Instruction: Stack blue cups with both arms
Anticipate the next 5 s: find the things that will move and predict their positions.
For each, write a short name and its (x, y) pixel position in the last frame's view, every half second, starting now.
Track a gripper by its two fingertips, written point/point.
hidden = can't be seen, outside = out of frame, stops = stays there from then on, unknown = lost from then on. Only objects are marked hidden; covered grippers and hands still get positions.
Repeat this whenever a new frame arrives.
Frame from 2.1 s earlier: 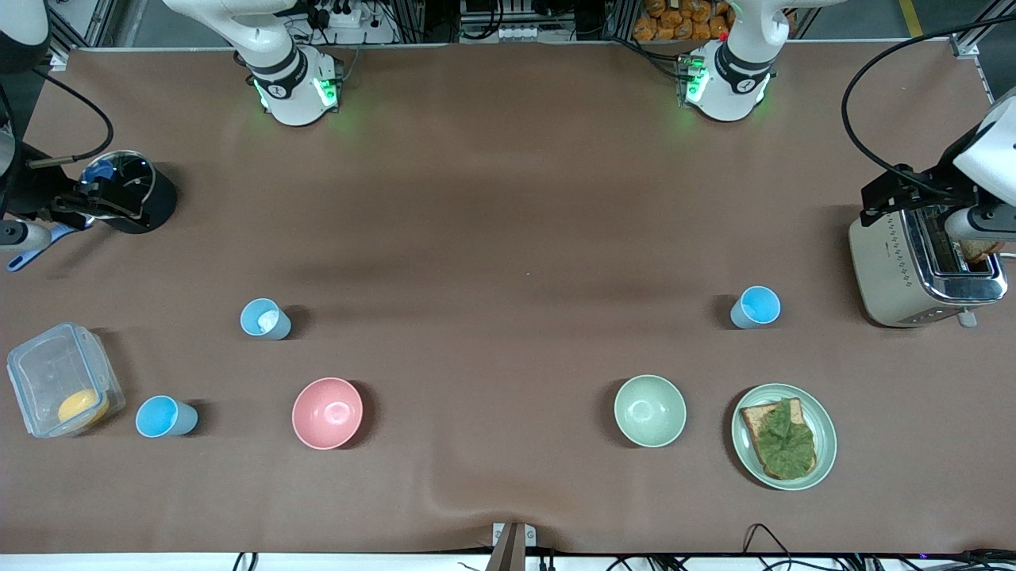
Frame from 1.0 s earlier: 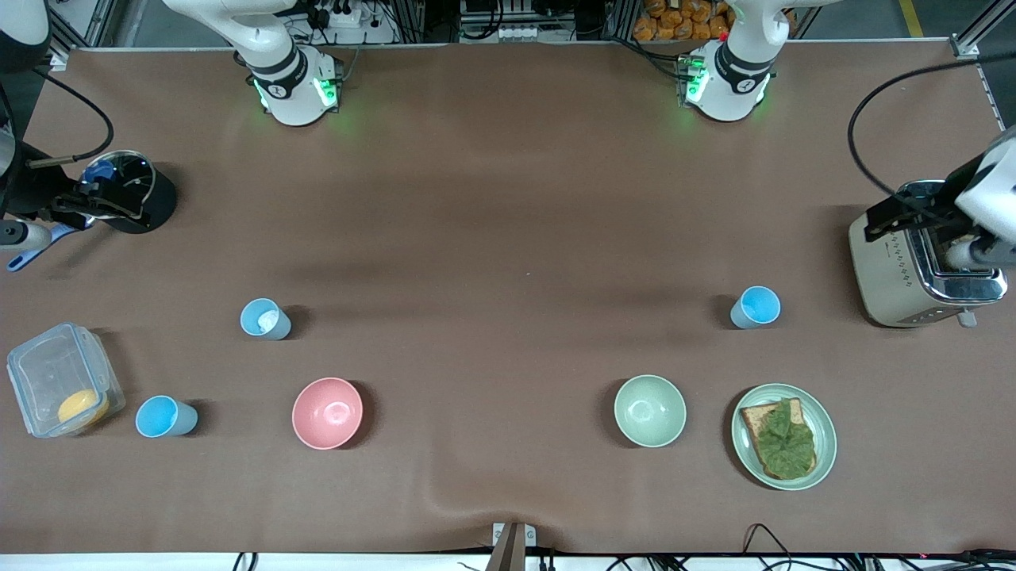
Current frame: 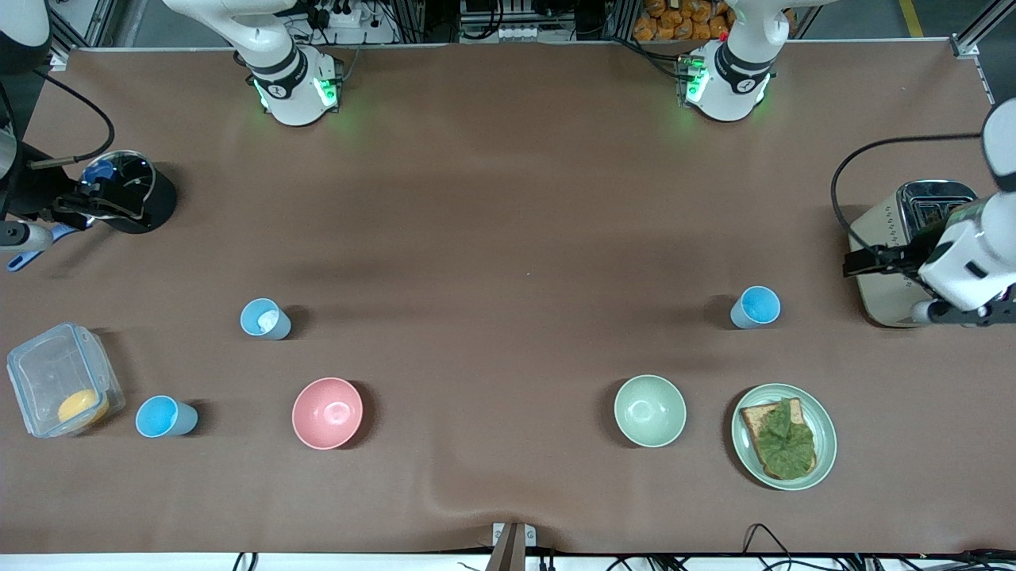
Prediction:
blue cup with white inside: (265, 319) (265, 319) (265, 319) (265, 319) (265, 319) (265, 319) (265, 319) (262, 314) (260, 308) (328, 289) (428, 274)
plain blue cup: (756, 308) (756, 308) (756, 308) (756, 308) (756, 308) (756, 308) (756, 308) (761, 311) (771, 314) (782, 317) (785, 319)
robot's left gripper: (847, 273)/(906, 272) (830, 284)/(883, 283) (795, 292)/(844, 290) (794, 292)/(840, 287) (775, 302)/(819, 298) (765, 307)/(806, 302) (757, 310)/(784, 307) (772, 311)/(774, 311) (782, 314)/(784, 314) (801, 316)/(802, 315) (800, 317)/(802, 317)
robot's right gripper: (89, 225)/(148, 222) (92, 226)/(150, 224) (93, 227)/(152, 224) (105, 229)/(162, 226) (183, 282)/(230, 280) (205, 310)/(249, 310) (224, 315)/(260, 316) (242, 316)/(247, 317) (242, 308)/(243, 308) (294, 289)/(296, 289) (419, 273)/(421, 273)

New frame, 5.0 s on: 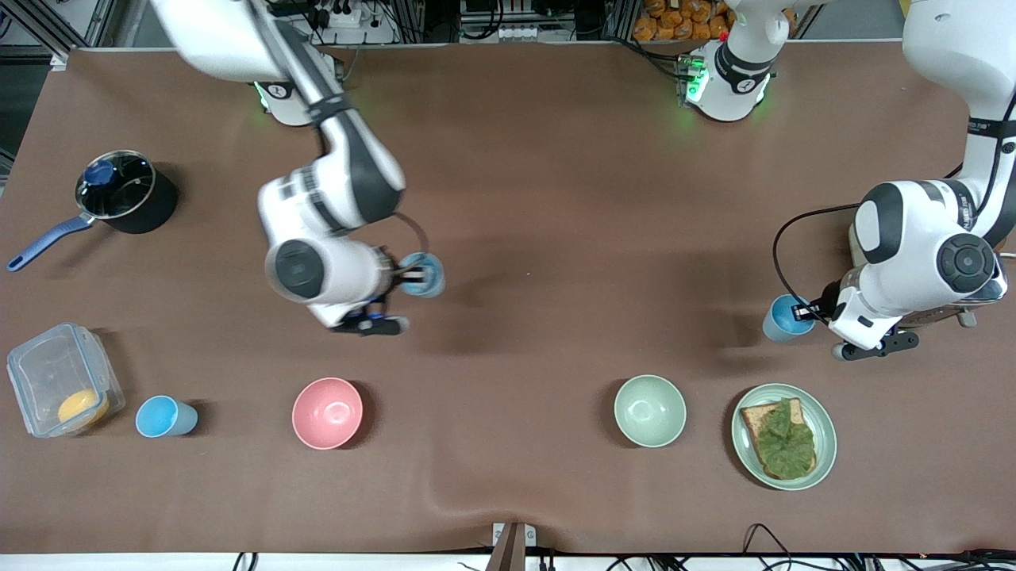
blue cup with white inside: (421, 274) (499, 274) stops
plain blue cup: (787, 319) (767, 325) (749, 323) (702, 307) (623, 282) (557, 263) (519, 253) (502, 255) (500, 268) stops
robot's left gripper: (801, 317)/(803, 317) (780, 323)/(782, 323) (762, 321)/(764, 320) (717, 305)/(719, 305) (633, 278)/(635, 277) (561, 252)/(562, 251) (533, 244)/(535, 244) (519, 246)/(521, 246) (510, 262)/(533, 256) (501, 269)/(546, 257) (567, 290)/(613, 269)
robot's right gripper: (407, 274)/(409, 274) (481, 273)/(482, 273) (478, 273)/(496, 272) (434, 273)/(479, 272) (323, 259)/(377, 256) (178, 249)/(235, 243) (105, 240)/(165, 227) (106, 225)/(167, 218) (101, 226)/(162, 224) (78, 231)/(140, 225) (86, 228)/(148, 222)

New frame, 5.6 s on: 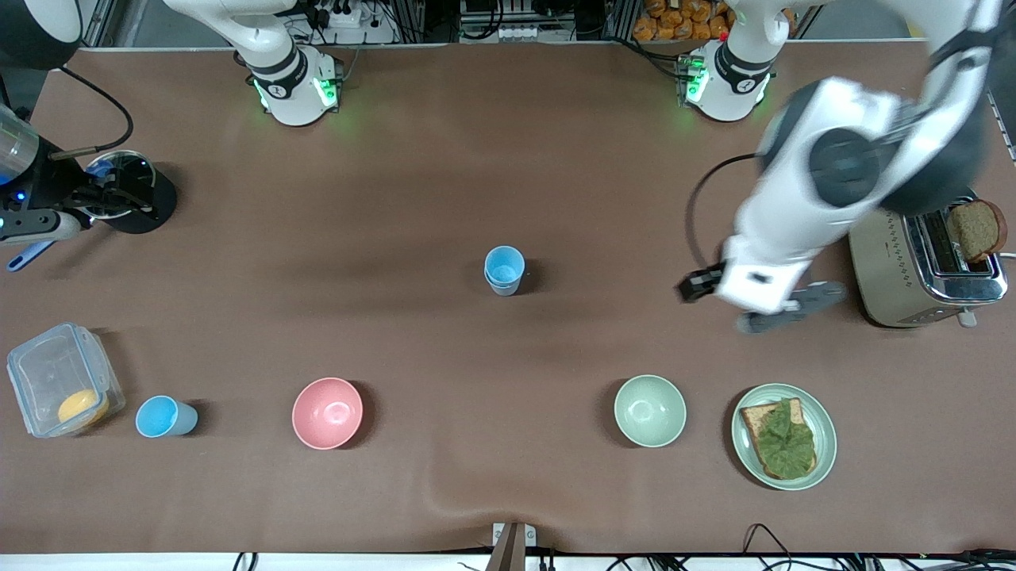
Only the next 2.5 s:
robot's left gripper: (694, 297)/(745, 276) (796, 271)/(854, 257) (820, 245)/(882, 238) (829, 211)/(894, 209) (852, 203)/(919, 202) (860, 206)/(927, 200)

